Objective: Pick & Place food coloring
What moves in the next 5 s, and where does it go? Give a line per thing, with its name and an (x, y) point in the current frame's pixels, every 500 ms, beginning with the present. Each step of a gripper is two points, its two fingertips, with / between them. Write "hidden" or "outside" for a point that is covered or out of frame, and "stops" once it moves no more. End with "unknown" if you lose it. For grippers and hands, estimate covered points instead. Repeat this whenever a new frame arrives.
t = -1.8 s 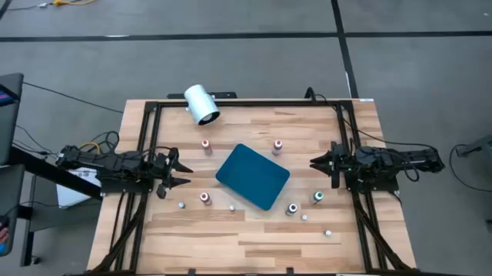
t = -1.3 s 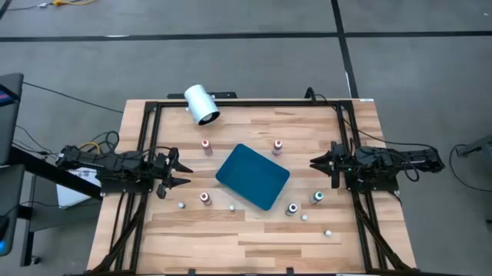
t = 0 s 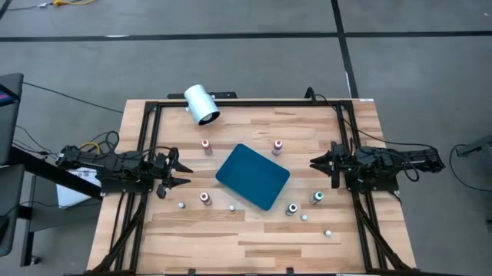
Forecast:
robot's right gripper: (310, 165)/(310, 161) (310, 165)/(310, 161) (310, 162)/(310, 159) (316, 149)/(315, 145) (322, 159)/(321, 157) (333, 174)/(333, 172) (335, 188)/(334, 182) (334, 188)/(334, 181) (332, 195)/(332, 187) (327, 201)/(326, 193) (322, 199)/(321, 191)

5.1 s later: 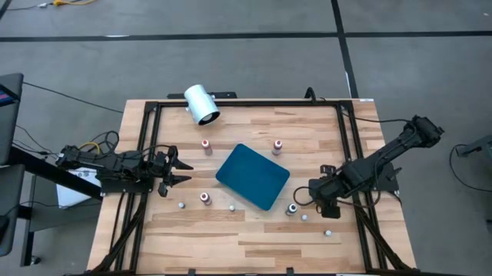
green food coloring bottle: hidden hidden hidden hidden hidden (296, 172) (290, 174) (283, 174) (280, 174) stops
robot's right gripper: (320, 200)/(320, 192) (317, 201)/(317, 194) (315, 199)/(315, 193) (313, 195)/(313, 189) (305, 182)/(304, 175) (301, 172)/(300, 166) (295, 174)/(294, 168) (287, 173)/(286, 167) (281, 176)/(281, 170) (282, 175)/(282, 169) (279, 178)/(279, 172)

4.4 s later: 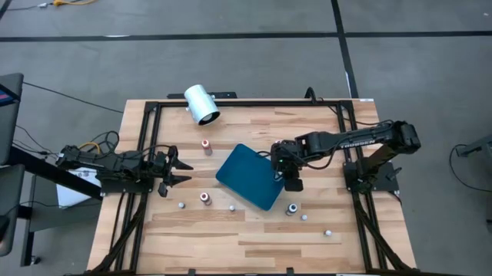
robot's right gripper: (282, 175)/(282, 169) (278, 177)/(278, 171) (279, 179)/(279, 174) (282, 181)/(281, 175) (283, 181)/(283, 174) (289, 182)/(288, 173) (297, 181)/(296, 172) (302, 180)/(301, 171) (307, 191)/(306, 182) (312, 179)/(314, 171) (315, 170)/(319, 163)

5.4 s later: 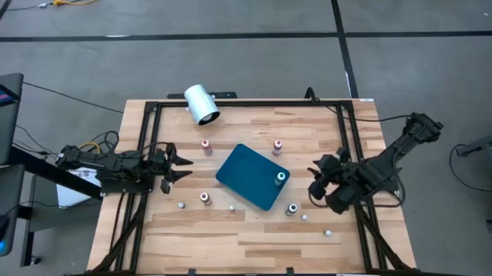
robot's right gripper: (309, 167)/(313, 161) (292, 159)/(296, 153) (285, 150)/(287, 144) (278, 151)/(283, 141) (275, 152)/(280, 143) (280, 150)/(284, 140) (277, 146)/(281, 137) (278, 152)/(282, 142) (275, 148)/(280, 139) (276, 146)/(279, 141) (276, 142)/(279, 137)

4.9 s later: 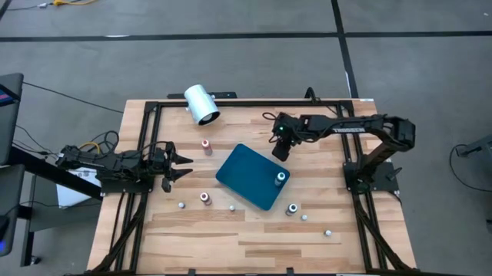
pink food coloring bottle: hidden hidden (278, 136) (278, 141) (272, 156) hidden hidden hidden (269, 169) stops
robot's right gripper: (277, 144)/(279, 139) (273, 131)/(276, 125) (279, 138)/(281, 132) (278, 144)/(279, 137) (273, 158)/(274, 150) (267, 175)/(268, 168) (269, 173)/(270, 166) (270, 172)/(271, 164) (271, 171)/(273, 164) (272, 170)/(273, 164) (277, 166)/(278, 160)

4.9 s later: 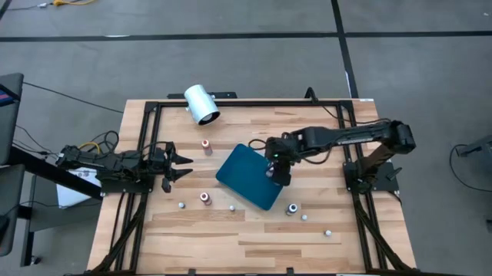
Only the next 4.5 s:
robot's left gripper: (193, 162)/(193, 170) (194, 162)/(193, 170) (193, 157)/(193, 164) (192, 154)/(193, 161) (192, 154)/(192, 161) (189, 150)/(191, 157) (197, 148)/(200, 155) (201, 141)/(204, 148) stops
robot's right gripper: (275, 166)/(277, 161) (284, 160)/(285, 154) (291, 161)/(293, 155) (301, 159)/(304, 154) (311, 160)/(312, 156) (321, 160)/(320, 155) (321, 167)/(320, 161) stops

